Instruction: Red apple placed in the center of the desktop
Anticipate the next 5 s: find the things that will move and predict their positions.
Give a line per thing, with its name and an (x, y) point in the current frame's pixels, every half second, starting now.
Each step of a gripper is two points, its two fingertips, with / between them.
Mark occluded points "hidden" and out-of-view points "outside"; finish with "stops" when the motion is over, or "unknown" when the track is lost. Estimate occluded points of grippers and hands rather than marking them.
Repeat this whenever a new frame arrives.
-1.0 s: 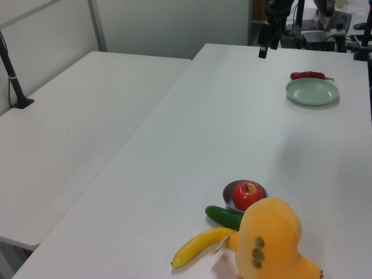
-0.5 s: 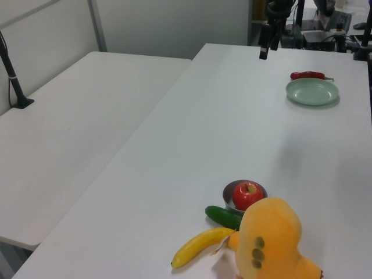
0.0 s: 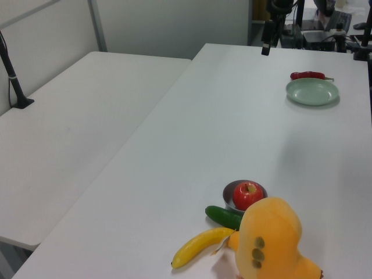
red apple: (248, 196) (248, 196) (248, 196) (248, 196) (248, 196) (248, 196) (248, 196) (247, 196) (244, 188) (240, 163) (244, 135)
gripper: (273, 46)/(265, 55) (277, 47)/(268, 56) (264, 71)/(259, 82) (241, 118)/(235, 132) (244, 148)/(242, 165) (253, 169)/(253, 190) (250, 178)/(251, 199) (247, 185)/(248, 202) (245, 182)/(246, 199) (236, 148)/(236, 163) (243, 120)/(239, 132)

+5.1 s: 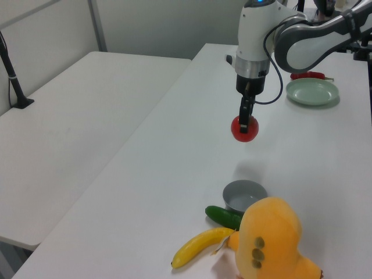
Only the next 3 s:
red apple: (245, 128) (257, 127) (258, 130) (256, 132) stops
gripper: (247, 119)/(244, 131) (260, 117)/(257, 129) (259, 122)/(255, 134) (259, 120)/(254, 135) (255, 110)/(250, 125) (259, 74)/(253, 87) (273, 50)/(265, 60)

